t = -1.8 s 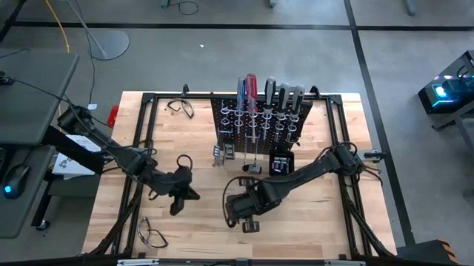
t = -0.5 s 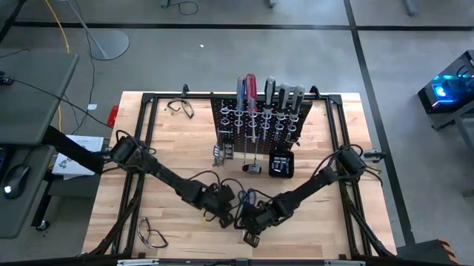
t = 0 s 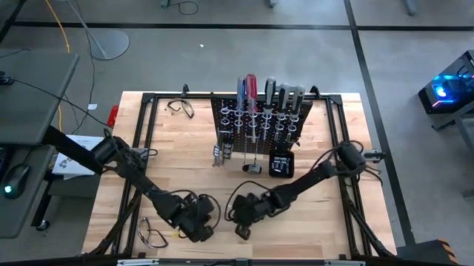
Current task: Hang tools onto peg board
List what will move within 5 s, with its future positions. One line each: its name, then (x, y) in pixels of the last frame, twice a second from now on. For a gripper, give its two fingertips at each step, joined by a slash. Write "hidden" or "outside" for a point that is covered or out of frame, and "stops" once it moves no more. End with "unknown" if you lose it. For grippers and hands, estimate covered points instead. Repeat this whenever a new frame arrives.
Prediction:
blue-handled scissors: hidden (243, 209) (244, 209) (244, 209) (245, 209) (245, 209) (246, 209) (246, 209) (246, 210) (248, 215) (258, 218)
robot's left gripper: (210, 217)/(210, 217) (228, 204)/(228, 204) (239, 200)/(239, 200) (233, 190)/(233, 190) (232, 189)/(232, 189) (227, 195)/(227, 195) (227, 194)/(227, 194) (228, 194)/(228, 194) (228, 193)/(228, 193) (227, 194)/(227, 194) (211, 220)/(211, 220)
robot's right gripper: (234, 222)/(234, 222) (255, 223)/(255, 223) (265, 225)/(265, 225) (267, 230)/(267, 230) (267, 230)/(267, 230) (265, 227)/(265, 227) (263, 214)/(265, 213) (261, 208)/(267, 208) (250, 215)/(256, 215) (243, 220)/(244, 220) (274, 237)/(275, 237)

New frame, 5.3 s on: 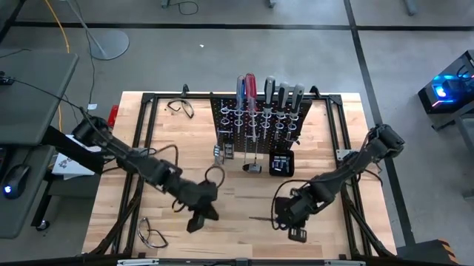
blue-handled scissors: (270, 219) (261, 208) (256, 202) (255, 203) (254, 202) (253, 200) (221, 194) (219, 118) (220, 70) (224, 70) (227, 78)
robot's left gripper: (217, 218)/(217, 220) (246, 204)/(244, 215) (253, 199)/(252, 212) (249, 195)/(248, 208) (251, 200)/(250, 206) (242, 199)/(242, 200) (210, 202)/(210, 203) (191, 91)/(191, 91) (226, 85)/(226, 86) (232, 85)/(233, 86) (230, 91)/(231, 91)
robot's right gripper: (290, 226)/(290, 225) (272, 209)/(272, 208) (271, 206)/(271, 206) (269, 207)/(269, 207) (267, 207)/(267, 206) (267, 210)/(267, 203) (280, 206)/(283, 193) (270, 192)/(276, 181) (263, 183)/(270, 173) stops

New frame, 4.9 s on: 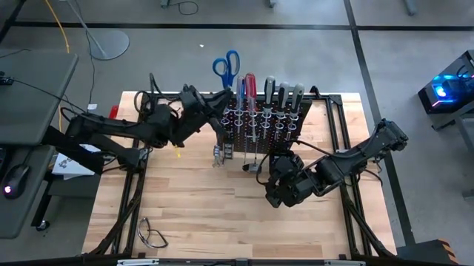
blue-handled scissors: (227, 75) (228, 89) (227, 95) (224, 99) stops
robot's left gripper: (231, 89)/(231, 89) (230, 98)/(232, 100) (228, 103)/(230, 105) (210, 99)/(215, 103) (198, 135)/(198, 137) (201, 163)/(201, 163) (197, 156)/(197, 156) stops
robot's right gripper: (263, 183)/(270, 173) (263, 183)/(270, 173) (263, 183)/(270, 173) (264, 183)/(270, 173) (283, 186)/(285, 182) (292, 185)/(292, 185) (300, 163)/(300, 163) (304, 167)/(304, 167) (321, 140)/(321, 140) (331, 130)/(331, 130) (330, 147)/(330, 147)

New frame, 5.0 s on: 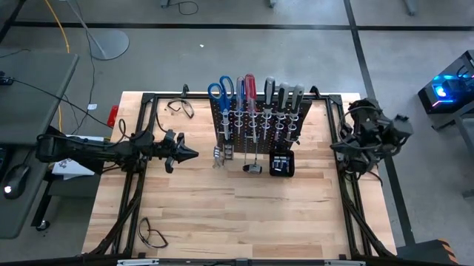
robot's left gripper: (199, 155)/(199, 155) (199, 155)/(199, 155) (199, 155)/(199, 155) (199, 155)/(199, 155) (199, 155)/(199, 155) (199, 155)/(199, 155) (199, 156)/(199, 156) (199, 157)/(199, 157) (184, 151)/(184, 151) stops
robot's right gripper: (330, 147)/(330, 147) (338, 137)/(338, 137) (328, 166)/(328, 166) (306, 144)/(306, 144) (297, 144)/(297, 144) (308, 140)/(308, 140) (302, 141)/(302, 141) (296, 148)/(296, 148) (298, 157)/(298, 157) stops

